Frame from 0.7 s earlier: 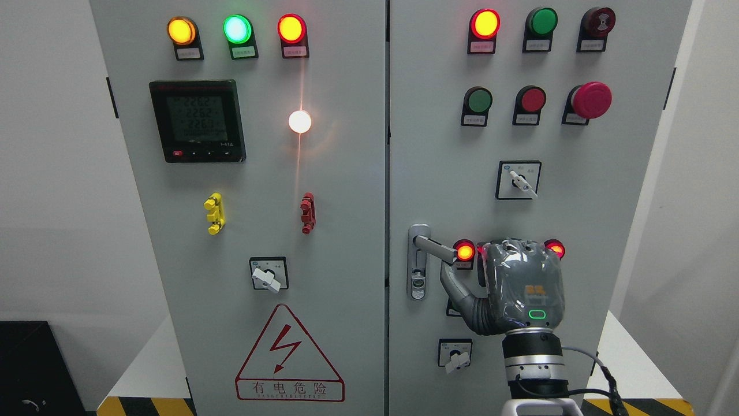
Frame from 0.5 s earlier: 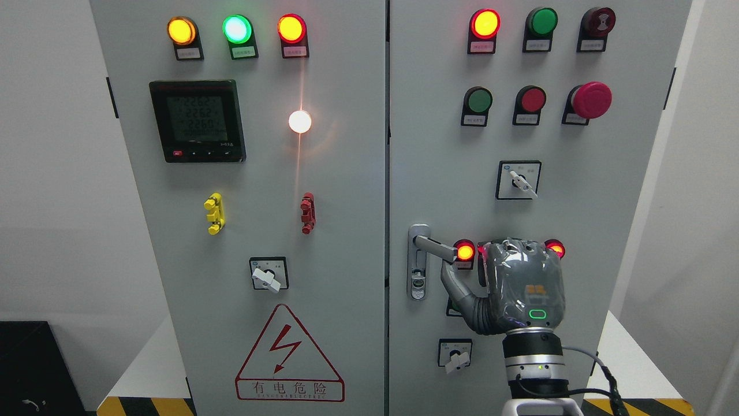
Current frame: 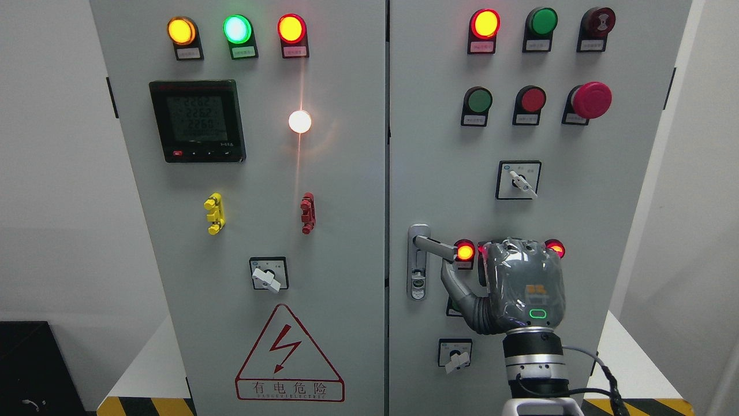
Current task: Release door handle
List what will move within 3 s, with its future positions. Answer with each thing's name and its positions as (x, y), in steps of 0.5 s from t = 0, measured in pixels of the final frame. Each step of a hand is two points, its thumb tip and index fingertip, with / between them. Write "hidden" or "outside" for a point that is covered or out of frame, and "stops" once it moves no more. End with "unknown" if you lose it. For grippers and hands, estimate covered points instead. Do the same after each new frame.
grey five-fingered robot hand: (446, 261)/(478, 248) (443, 261)/(478, 250) (443, 267)/(479, 255) (439, 289)/(477, 269) (441, 312)/(472, 285) (473, 319)/(502, 258) (484, 325)/(518, 249)

